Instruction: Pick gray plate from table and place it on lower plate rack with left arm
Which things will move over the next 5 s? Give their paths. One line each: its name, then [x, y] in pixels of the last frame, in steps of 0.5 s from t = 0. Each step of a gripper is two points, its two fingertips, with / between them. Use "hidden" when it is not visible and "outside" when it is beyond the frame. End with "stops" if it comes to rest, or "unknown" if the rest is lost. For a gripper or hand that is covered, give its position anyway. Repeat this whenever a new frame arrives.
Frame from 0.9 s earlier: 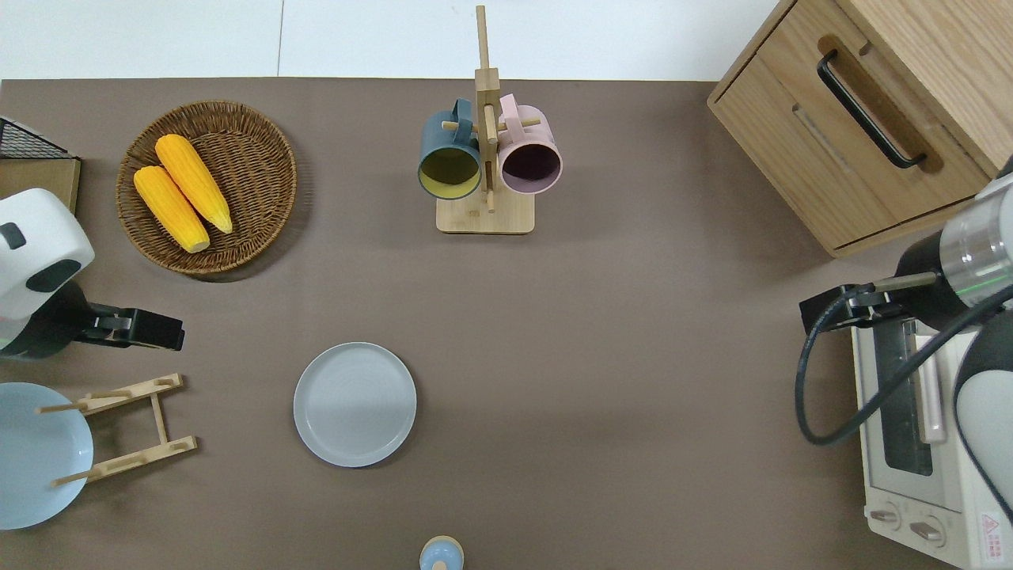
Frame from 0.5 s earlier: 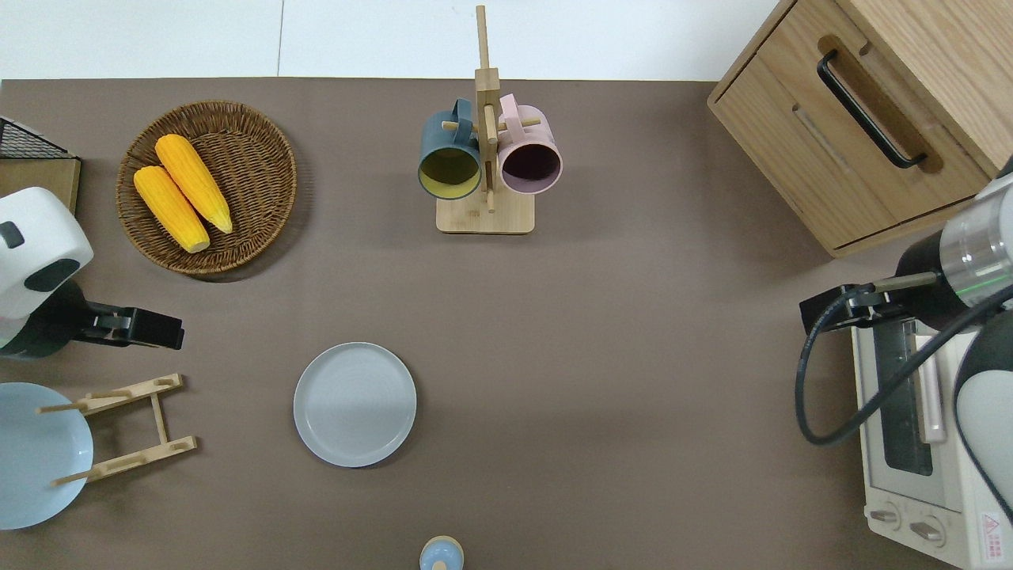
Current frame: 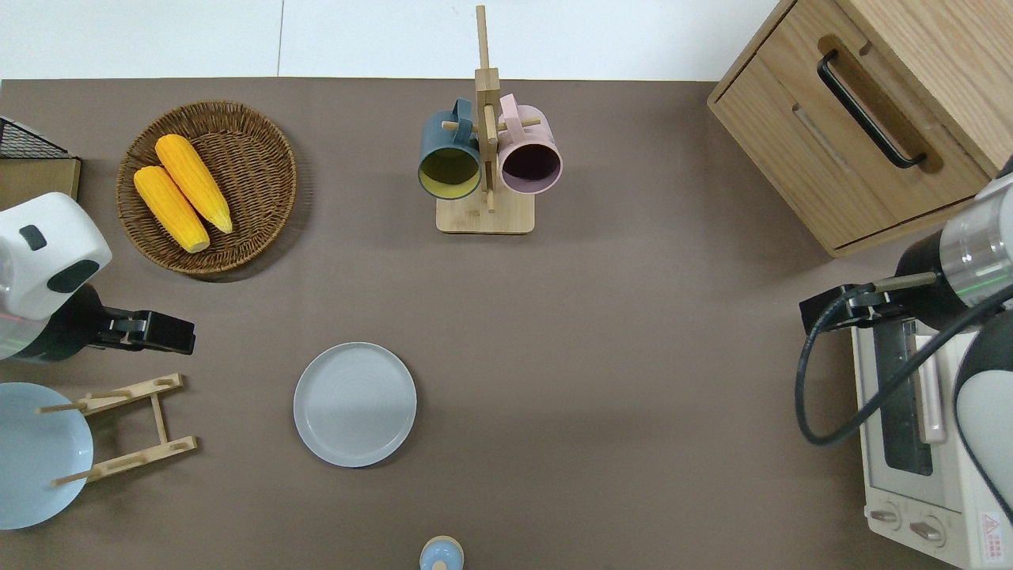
gray plate: [355, 404] [355, 404] [355, 404] [355, 404] [355, 404] [355, 404] [355, 404] [355, 404] [357, 405] [343, 395] [326, 383]
robot's left gripper: [189, 347]/[108, 343] [223, 356]/[149, 352] [272, 365]/[206, 362] [299, 385]/[238, 383] [317, 408]/[260, 406] [325, 417]/[269, 414] [322, 415]/[279, 415] [305, 413]/[302, 413] [301, 408]/[300, 408] [286, 392]/[285, 392] [260, 382]/[258, 382]

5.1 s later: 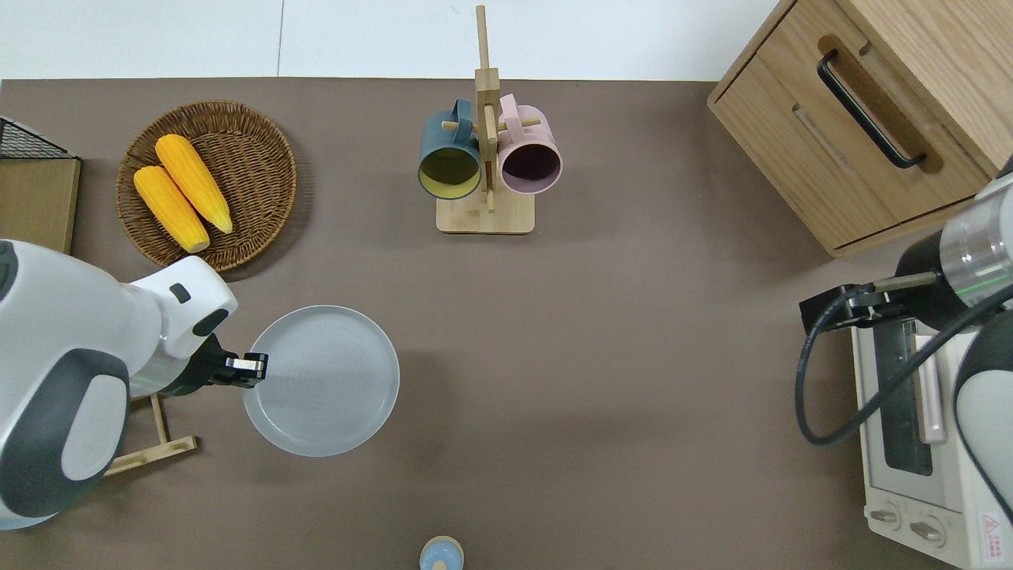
gray plate: [321, 380] [284, 382] [217, 389] [162, 410] [118, 423] [91, 426] [87, 441] [99, 443] [116, 430] stops
robot's left gripper: [251, 381]/[249, 381] [214, 381]/[212, 381] [134, 387]/[132, 387] [57, 402]/[54, 402] [48, 412]/[45, 412] [20, 412]/[18, 412] [21, 428]/[18, 428] [46, 428]/[44, 428] [68, 426]/[37, 424] [114, 424]/[33, 419] [145, 401]/[55, 394]

